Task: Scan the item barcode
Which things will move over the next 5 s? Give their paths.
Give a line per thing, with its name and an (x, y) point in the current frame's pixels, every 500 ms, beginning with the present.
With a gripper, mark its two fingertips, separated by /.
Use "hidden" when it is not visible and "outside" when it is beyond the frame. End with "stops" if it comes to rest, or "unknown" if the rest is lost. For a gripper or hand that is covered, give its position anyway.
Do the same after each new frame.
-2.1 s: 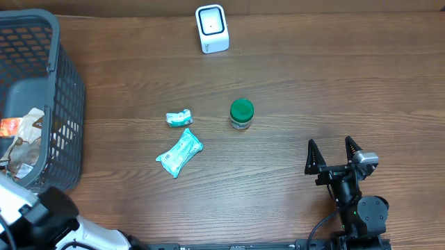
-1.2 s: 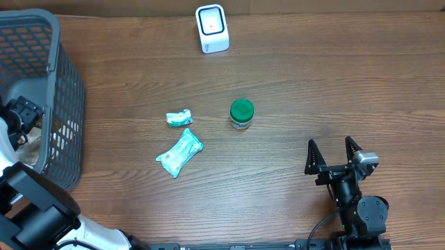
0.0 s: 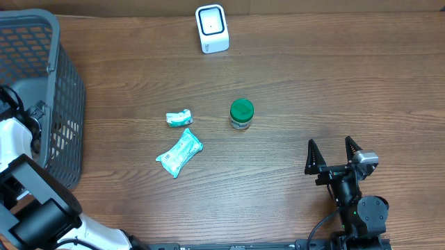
beige and brown snack pouch: (29, 144) (31, 145) (31, 145) (29, 143) (17, 112) (4, 82) (29, 62) (150, 68) (222, 98) (249, 96) (279, 96)
robot's left gripper: (26, 143)/(50, 117) (34, 146)/(54, 126) (43, 140)/(47, 135) (42, 135)/(42, 135) (4, 100)/(4, 100) outside (6, 44)/(6, 44) (155, 59)/(155, 59) (243, 86)/(244, 86) (259, 90)/(260, 90) (284, 85)/(284, 85)

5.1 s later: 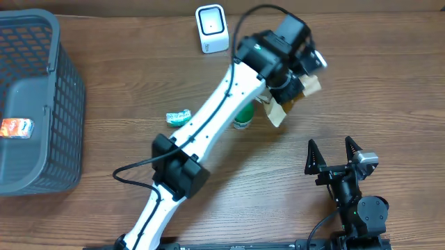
beige and brown snack pouch: (286, 96) (292, 115) (293, 126) stops
robot's left gripper: (292, 91)/(292, 91) (299, 113)/(300, 114) (295, 104)/(311, 130) (214, 21)/(249, 37) (54, 33)/(99, 21) outside outside/(14, 91) (9, 132)/(28, 108) (13, 136)/(32, 114) (19, 135)/(34, 117) (27, 129)/(28, 128)

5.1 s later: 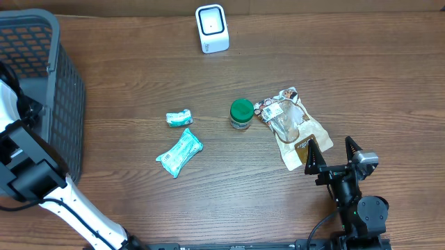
small orange packet: hidden hidden (81, 53) (196, 75) hidden (233, 142) stops
robot's left gripper: (28, 128)/(28, 128) outside (122, 66)/(123, 66) (225, 129)/(225, 129) (228, 143)/(240, 146) (217, 131)/(233, 134) (98, 78)/(142, 70) (24, 96)/(67, 73) (27, 88)/(71, 71) stops
robot's right gripper: (312, 141)/(346, 138) (312, 141)/(346, 138) (312, 141)/(346, 138) (312, 141)/(346, 138) (312, 141)/(346, 138) (312, 141)/(346, 138) (312, 141)/(346, 138) (312, 141)/(346, 138) (312, 141)/(346, 138) (312, 141)/(346, 138) (297, 148)/(329, 137)

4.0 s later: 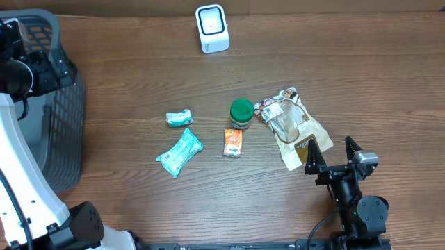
robot's right gripper: (312, 141)/(346, 138) (312, 141)/(346, 138) (297, 148)/(329, 137) (287, 140)/(313, 121) (247, 120)/(271, 109) (196, 134)/(217, 126) (185, 140)/(208, 131) (187, 145)/(208, 139) (181, 150)/(200, 143) (183, 148)/(197, 145) (183, 153)/(185, 153)

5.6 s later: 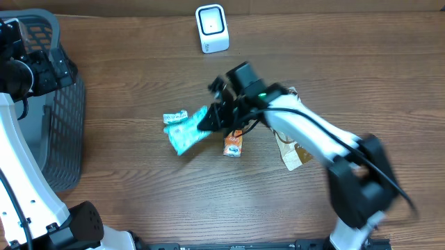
teal wipes pack: (190, 130) (228, 93) (235, 94) (225, 26) hidden hidden (216, 6) (220, 9) (253, 22) (371, 65) (376, 94)
robot's right gripper: (202, 126)/(203, 126) (242, 94)/(243, 94) (250, 95)/(251, 95) (248, 14)/(249, 13) outside (223, 6)/(224, 6) (224, 8)/(224, 7) (221, 11)/(222, 10) (272, 23)/(274, 23) (389, 78)/(390, 78) (390, 112)/(391, 113)

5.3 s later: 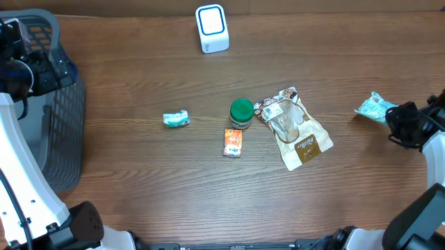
beige and brown snack pouch: (293, 128) (293, 128) (293, 128) (293, 128) (293, 128) (289, 128) (279, 128) (268, 127) (263, 126) (262, 127) (266, 130)
small orange packet: (233, 142) (233, 142) (233, 142) (233, 142) (233, 142) (233, 142) (232, 142) (232, 142) (226, 141) (222, 140) (220, 140)
teal wipes pack: (379, 110) (369, 119) stops
green-lidded jar: (241, 114) (241, 114) (241, 114) (241, 114) (241, 114) (241, 114) (241, 114) (241, 114) (236, 114) (232, 115) (230, 115)
robot's right gripper: (389, 118)/(390, 119) (378, 122)/(385, 133) (399, 83)/(415, 108) (318, 83)/(346, 89) (296, 109)/(317, 111) (310, 112)/(329, 116) (291, 122)/(307, 124) (274, 122)/(281, 124) (270, 123)/(276, 125) (263, 128)/(263, 128) (279, 132)/(279, 132)

